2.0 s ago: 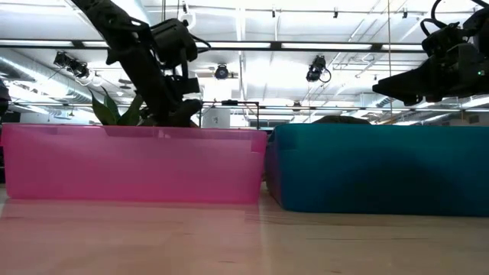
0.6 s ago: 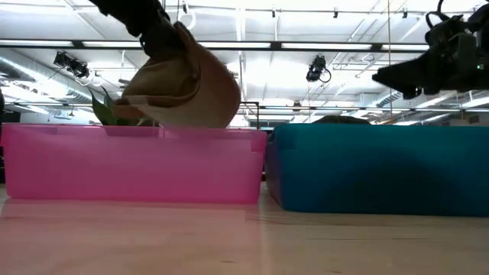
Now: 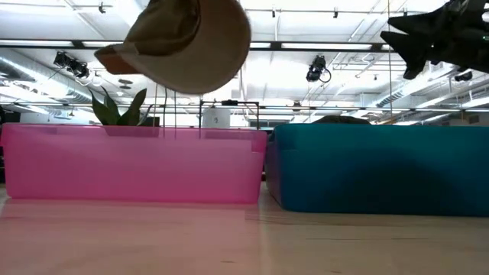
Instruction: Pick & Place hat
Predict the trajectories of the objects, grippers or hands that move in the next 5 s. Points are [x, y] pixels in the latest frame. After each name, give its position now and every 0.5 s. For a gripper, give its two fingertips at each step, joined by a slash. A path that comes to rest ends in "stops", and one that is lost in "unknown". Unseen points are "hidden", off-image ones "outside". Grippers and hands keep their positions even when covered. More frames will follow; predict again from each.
tan baseball cap: [180, 37] [188, 0] [171, 0] [170, 0] hidden hidden hidden [151, 0] [184, 9] [183, 35] [171, 66]
robot's right gripper: [387, 22]/[380, 34] [397, 4]/[383, 18] outside outside outside outside outside outside [202, 17]/[202, 17] [217, 46]/[217, 46] [215, 54]/[215, 54]

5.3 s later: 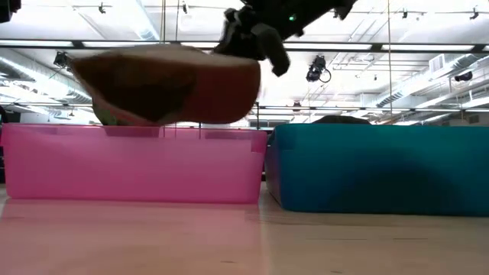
tan baseball cap: [164, 84] [151, 124] [157, 149] [167, 161] [160, 170] [159, 170] [159, 171] [164, 172] [177, 170] [172, 171] [168, 172]
pink plastic bin: [134, 163] [135, 164] [138, 164] [142, 164] [139, 164] [139, 164] [139, 164] [144, 163] [157, 161] [153, 162] [149, 164]
teal plastic bin: [390, 169] [390, 169] [390, 169] [390, 169] [390, 169] [390, 169] [390, 169] [393, 169] [400, 169] stops
robot's right gripper: [200, 70]/[200, 70] [188, 107]/[188, 107] [197, 136]/[197, 136] [202, 143]/[201, 143] [213, 139]/[205, 128] [189, 87]/[197, 80] [182, 136]/[187, 126] [188, 158]/[189, 151] [195, 159]/[201, 161] [189, 112]/[194, 119] [197, 104]/[208, 111]

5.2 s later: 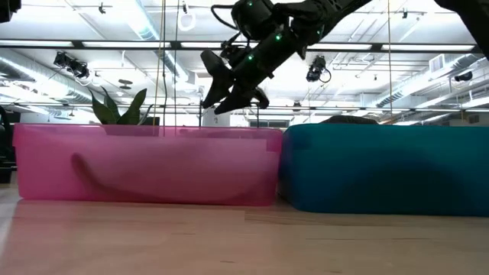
robot's right gripper: [203, 105]/[214, 111] [211, 111]/[221, 116] [231, 133]/[240, 136] [242, 141]/[251, 148] [239, 158]/[249, 168] [235, 152]/[243, 162] [235, 163]/[243, 170] [235, 162]/[243, 169] [243, 164]/[245, 167] [246, 160]/[246, 160] [256, 96]/[256, 96]

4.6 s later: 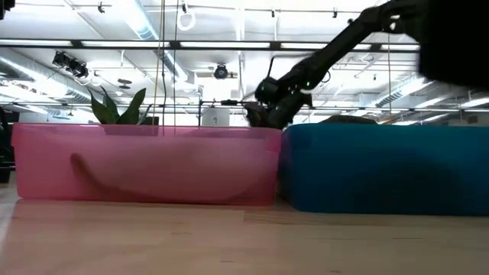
tan baseball cap: [166, 173] [166, 173] [166, 173] [166, 173] [168, 173] [170, 173] [176, 176] [172, 174] [168, 171] stops
pink plastic bin: [147, 164] [147, 164] [147, 164] [147, 164] [149, 165] [152, 166] [159, 169] [155, 166] [150, 163] stops
robot's left gripper: outside outside [189, 36]/[197, 30] [188, 67]/[197, 65] [192, 95]/[199, 91] [203, 112]/[207, 110] [202, 107]/[208, 104] [200, 112]/[207, 109] [196, 144]/[207, 141] [199, 161]/[211, 157] [222, 160]/[222, 160]
robot's right gripper: [245, 153]/[245, 153] [268, 81]/[268, 81] [321, 55]/[321, 55] [364, 51]/[364, 51] [372, 85]/[371, 85] [380, 131]/[379, 131] [380, 131]/[380, 131] [380, 131]/[379, 131] [372, 111]/[372, 111] [369, 100]/[369, 100] [370, 100]/[369, 100]

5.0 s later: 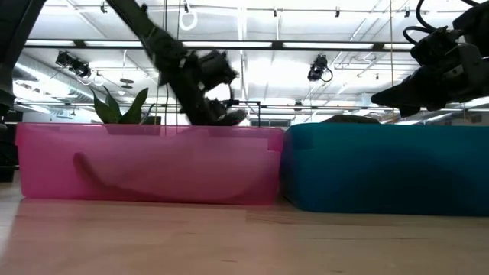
tan baseball cap: [168, 171] [168, 171] [168, 171] [172, 172] [178, 174] [183, 175] [193, 176] [193, 176] [198, 179] [209, 179] [209, 179]
beige brimmed hat: hidden [208, 95] [188, 81] [184, 95] [185, 116] [186, 137] [187, 125] [187, 125] [199, 150] [208, 146] [208, 146]
pink plastic bin: [150, 163] [150, 163] [150, 163] [155, 164] [162, 164] [169, 164] [178, 163] [178, 163] [178, 163] [187, 163] [187, 163]
teal plastic bin: [402, 169] [402, 169] [402, 169] [407, 169] [413, 169] [419, 169] [429, 169] [429, 169] [429, 169] [437, 169] [437, 169]
robot's left gripper: [222, 160]/[222, 160] [232, 101]/[232, 101] [208, 76]/[209, 75] [198, 132]/[199, 132] [186, 169]/[188, 168] [214, 142]/[221, 137] [232, 94]/[246, 80] [187, 89]/[194, 72] [170, 136]/[178, 133] [249, 33]/[260, 10] [285, 25]/[291, 13]
robot's right gripper: [370, 100]/[369, 100] [370, 100]/[369, 101] [370, 99]/[369, 100] [367, 76]/[366, 76] stops

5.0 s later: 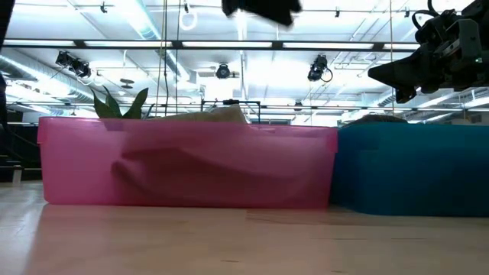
robot's left gripper: [285, 25]/[291, 13] [238, 80]/[234, 69] [168, 108]/[161, 100] [166, 52]/[153, 42] [126, 8]/outside [117, 15]/[97, 1] [116, 67]/[100, 58] [117, 72]/[101, 64] stops

